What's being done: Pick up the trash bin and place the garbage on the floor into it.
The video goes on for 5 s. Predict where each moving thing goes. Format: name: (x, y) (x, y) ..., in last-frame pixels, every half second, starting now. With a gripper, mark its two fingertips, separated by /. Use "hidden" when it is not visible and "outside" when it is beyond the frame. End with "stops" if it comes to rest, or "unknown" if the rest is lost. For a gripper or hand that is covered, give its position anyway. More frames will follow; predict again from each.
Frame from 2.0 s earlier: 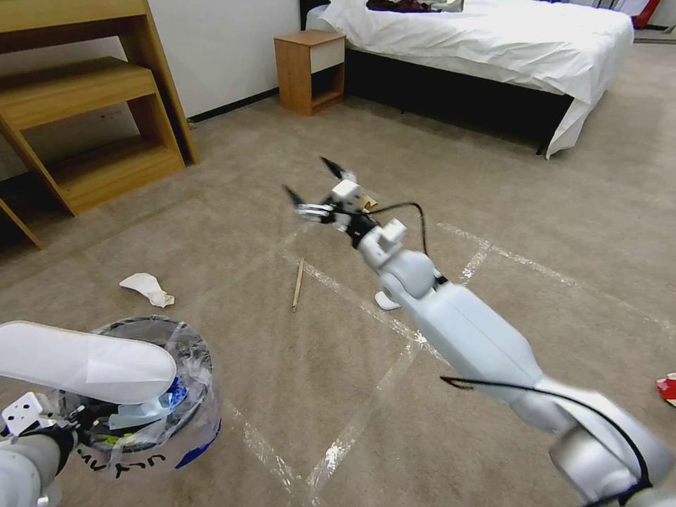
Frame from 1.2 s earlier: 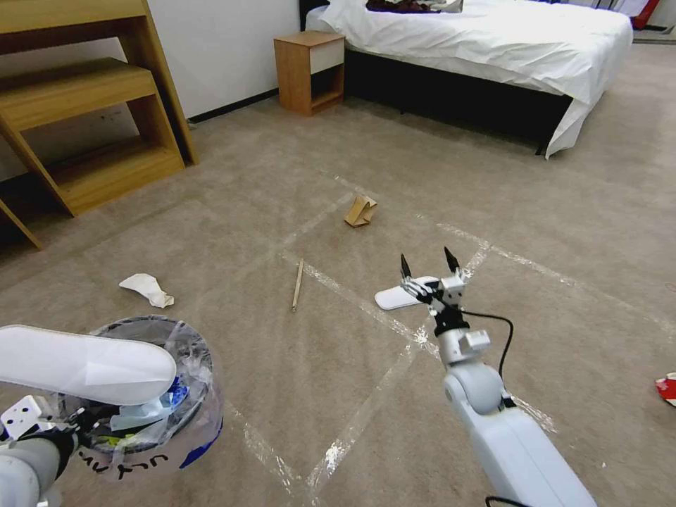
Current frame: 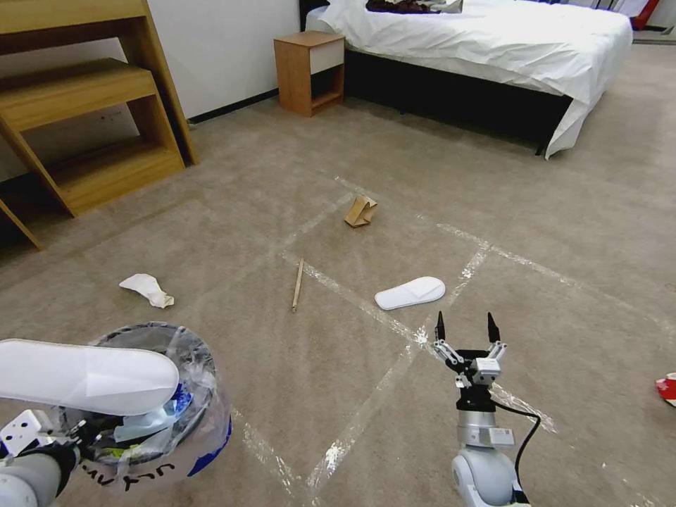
trash bin with plastic liner: (145, 407) (143, 408) (140, 407) (136, 407) (136, 407) (136, 407) (132, 406) (124, 406) (118, 405) (114, 403) (114, 400)
white slipper: (78, 377) (77, 377) (75, 377) (74, 376) (73, 375) (73, 375) (70, 376) (65, 375) (61, 374) (59, 372) (60, 369)
white slipper: (410, 294) (410, 294) (415, 307) (419, 321) (425, 345) (431, 373) (438, 405) stops
robot's left gripper: (94, 430)/(95, 429) (93, 430)/(93, 430) (88, 430)/(88, 430) (86, 430)/(86, 430) (85, 430)/(85, 429) (85, 429)/(86, 429) (81, 429)/(81, 429) (70, 429)/(70, 429) (61, 429)/(61, 429) (59, 428)/(59, 428) (64, 424)/(64, 424)
robot's right gripper: (489, 315)/(440, 313) (493, 321)/(442, 320) (490, 318)/(439, 318) (490, 319)/(439, 319) (487, 318)/(437, 318) (486, 316)/(436, 316) (484, 311)/(434, 312) (489, 296)/(438, 297) (504, 275)/(452, 273) (525, 263)/(473, 259) (549, 254)/(497, 259)

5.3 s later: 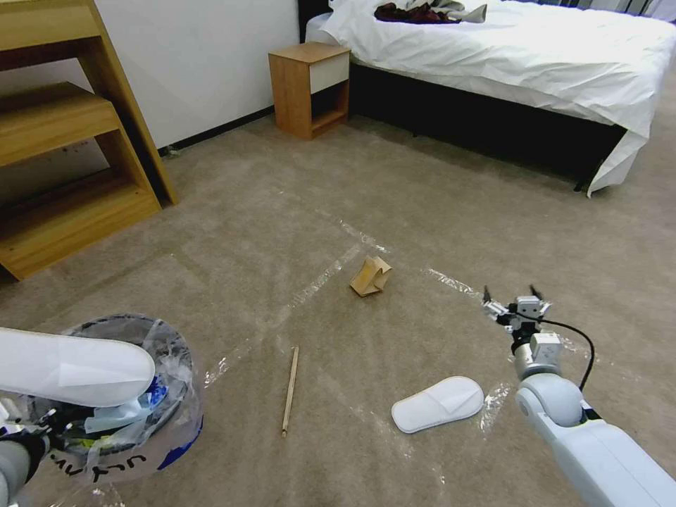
trash bin with plastic liner: (114, 398) (120, 395) (126, 395) (131, 396) stops
white slipper: (60, 367) (64, 362) (69, 363) (74, 364) (77, 364) stops
robot's left gripper: (63, 420)/(63, 420) (69, 415)/(70, 415) (74, 413)/(74, 413) (79, 417)/(80, 417) (86, 416)/(86, 415) (83, 415)/(83, 414) (83, 417)/(83, 417) stops
robot's right gripper: (532, 286)/(486, 287) (514, 297)/(475, 313) (495, 334)/(462, 352) (461, 346)/(462, 383) (484, 350)/(490, 390) (459, 343)/(459, 384) (455, 352)/(456, 393) (450, 363)/(461, 405) (435, 374)/(452, 412) (443, 370)/(460, 407) (444, 376)/(461, 412)

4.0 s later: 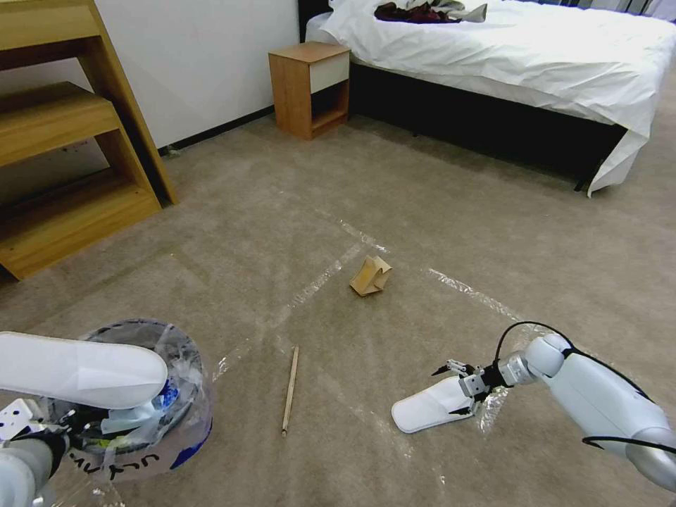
trash bin with plastic liner: (129, 400) (130, 400) (131, 399) (132, 397) (130, 396) (129, 394) (129, 393) (129, 393) (131, 394) (134, 395) (142, 394)
white slipper: (438, 405) (438, 405) (438, 405) (438, 405) (433, 401) (429, 399) (424, 392) (418, 382) (409, 350) (401, 268) (370, 201)
robot's right gripper: (435, 374)/(452, 412) (443, 370)/(460, 407) (444, 376)/(461, 412) (447, 385)/(464, 422) (439, 379)/(454, 415) (440, 384)/(452, 413) (440, 391)/(444, 403) (439, 392)/(439, 393) (432, 366)/(432, 366) (422, 290)/(422, 290) (393, 227)/(393, 227)

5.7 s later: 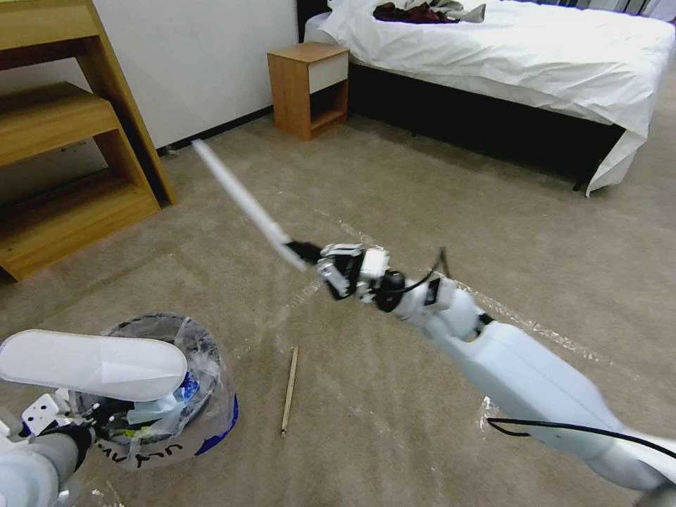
white slipper: (92, 365) (96, 368) (98, 369) (97, 369) (95, 369) (92, 367) (106, 366) (118, 365) (125, 368) stops
white slipper: (249, 205) (138, 249) (71, 283) (70, 302) (71, 320) (80, 341) (108, 355) (120, 357) (128, 358) stops
robot's right gripper: (284, 247)/(283, 247) (149, 283)/(149, 283) (112, 309)/(112, 309) (125, 328)/(125, 328) (123, 336)/(123, 337) (131, 363)/(131, 363) (152, 373)/(152, 374) (160, 377)/(160, 377) (159, 385)/(159, 385) (163, 383)/(163, 384) (166, 362)/(157, 392)

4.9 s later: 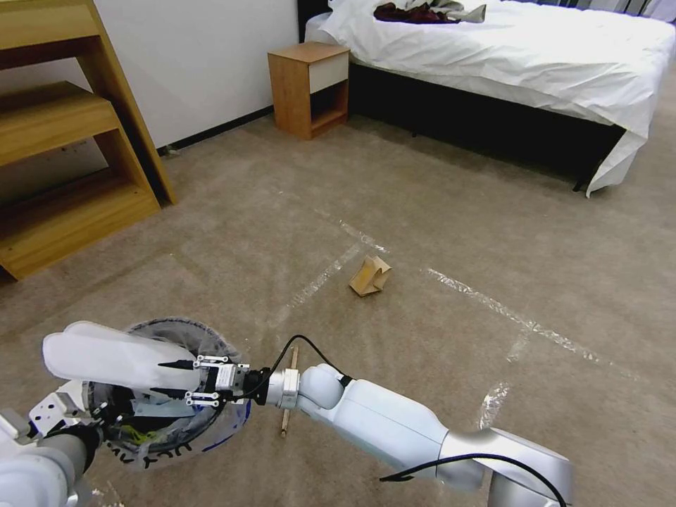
trash bin with plastic liner: (166, 394) (162, 396) (163, 389) (159, 396) (139, 395) (104, 396) (82, 393) (76, 395) (78, 398) (83, 398) (88, 398)
white slipper: (125, 363) (133, 368) (118, 372) (119, 377) (93, 376) (60, 376) (45, 374) (41, 377) (41, 381) (44, 382) (47, 383)
white slipper: (132, 355) (129, 387) (117, 386) (118, 391) (91, 392) (60, 391) (45, 386) (41, 388) (41, 391) (44, 391) (47, 392)
robot's left gripper: (116, 410)/(116, 409) (113, 409)/(113, 409) (109, 411)/(110, 411) (107, 417)/(108, 416) (83, 419)/(83, 419) (36, 420)/(36, 419) (14, 415)/(14, 415) (6, 420)/(6, 419) (8, 423)/(9, 423) (14, 422)/(15, 422) (21, 422)/(21, 422)
robot's right gripper: (166, 365)/(159, 388) (171, 356)/(156, 414) (168, 337)/(150, 401) (183, 194)/(153, 261) (343, 120)/(297, 144) (419, 187)/(380, 215) (382, 240)/(360, 277) (340, 256)/(312, 279) (315, 275)/(280, 288) (333, 313)/(298, 331) (331, 345)/(295, 359)

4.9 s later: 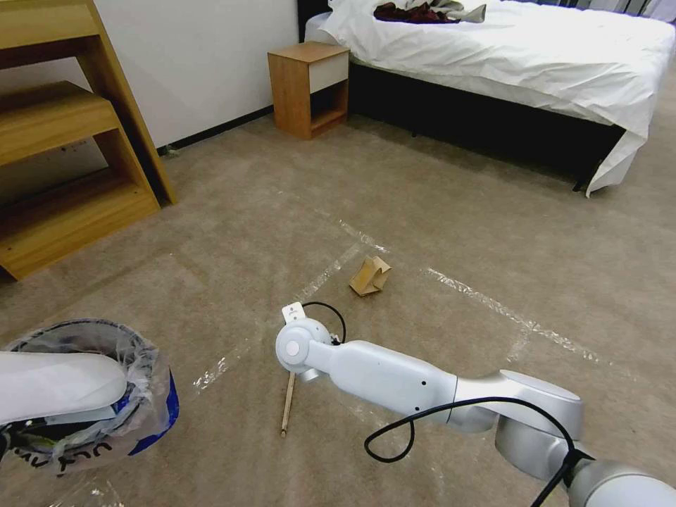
trash bin with plastic liner: (87, 398) (93, 399) (98, 400) (100, 401) (101, 403) (102, 405) (103, 406) (105, 406) (108, 405) stops
white slipper: (47, 382) (51, 383) (54, 384) (56, 386) (57, 388) (59, 389) (60, 390) (61, 389) (64, 388) (67, 387) (70, 386)
white slipper: (47, 392) (50, 393) (54, 395) (55, 397) (56, 399) (57, 401) (59, 401) (61, 400) (64, 400) (67, 400) (70, 399)
robot's left gripper: (20, 422)/(21, 422) (28, 422)/(28, 422) (33, 422)/(34, 422) (37, 424)/(37, 424) (40, 426)/(40, 426) (42, 428)/(42, 428) (42, 429)/(43, 428) (45, 428)/(45, 428) (48, 427)/(48, 427) (51, 426)/(51, 426) (55, 427)/(55, 427)
robot's right gripper: (330, 342)/(294, 357) (328, 364)/(292, 376) (326, 373)/(289, 382) (335, 374)/(299, 379) (341, 380)/(306, 382) (328, 379)/(292, 380) (320, 386)/(284, 385) (318, 384)/(283, 382) (316, 388)/(281, 387) stops

